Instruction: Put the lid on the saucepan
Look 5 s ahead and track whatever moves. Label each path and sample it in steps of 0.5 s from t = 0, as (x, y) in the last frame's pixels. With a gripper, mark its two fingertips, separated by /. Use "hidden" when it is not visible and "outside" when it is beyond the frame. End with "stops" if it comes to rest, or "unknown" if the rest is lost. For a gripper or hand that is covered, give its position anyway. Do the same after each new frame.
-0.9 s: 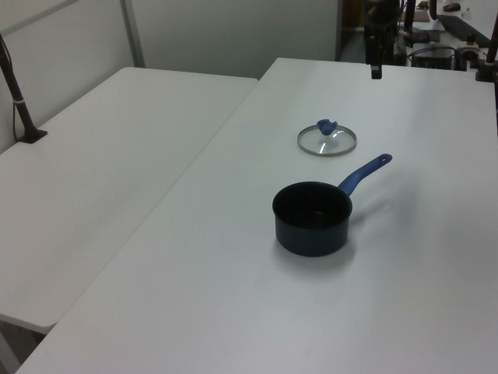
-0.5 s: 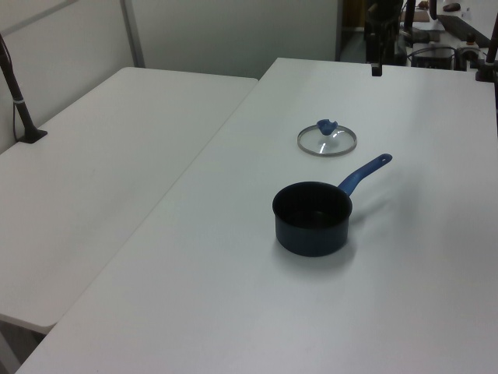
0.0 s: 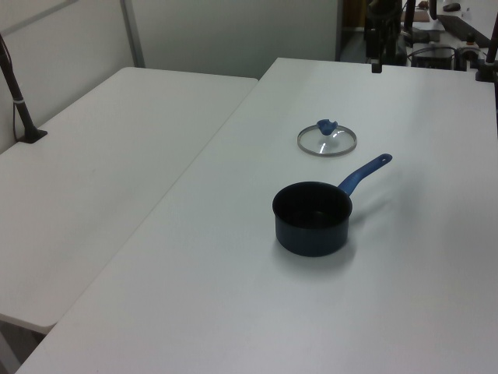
glass lid with blue knob: (327, 139) (327, 139) (327, 139) (327, 139) (327, 138) (328, 138) (328, 137) (324, 131) (334, 89) (337, 82) (317, 107)
gripper: (390, 57)/(377, 73) (370, 63)/(356, 78) (342, 88)/(326, 103) (332, 106)/(317, 121) (331, 121)/(318, 136) (334, 119)/(322, 133) (332, 123)/(323, 133) (329, 118)/(321, 128) (339, 71)/(329, 79) (346, 66)/(337, 74) (319, 89)/(310, 98)

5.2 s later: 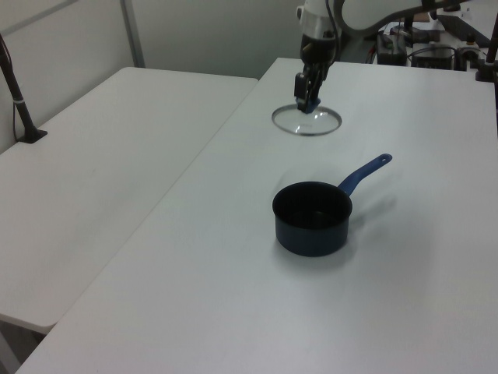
glass lid with blue knob: (307, 118) (299, 157) (300, 183) (302, 196) (305, 201) (308, 203) (312, 201) stops
gripper: (312, 102)/(302, 111) (303, 137)/(294, 150) (303, 163)/(295, 179) (305, 177)/(297, 194) (306, 181)/(299, 199) (310, 183)/(303, 200) (316, 182)/(309, 199) (317, 181)/(310, 198) (322, 166)/(311, 192) (349, 99)/(337, 119) (375, 57)/(362, 74)

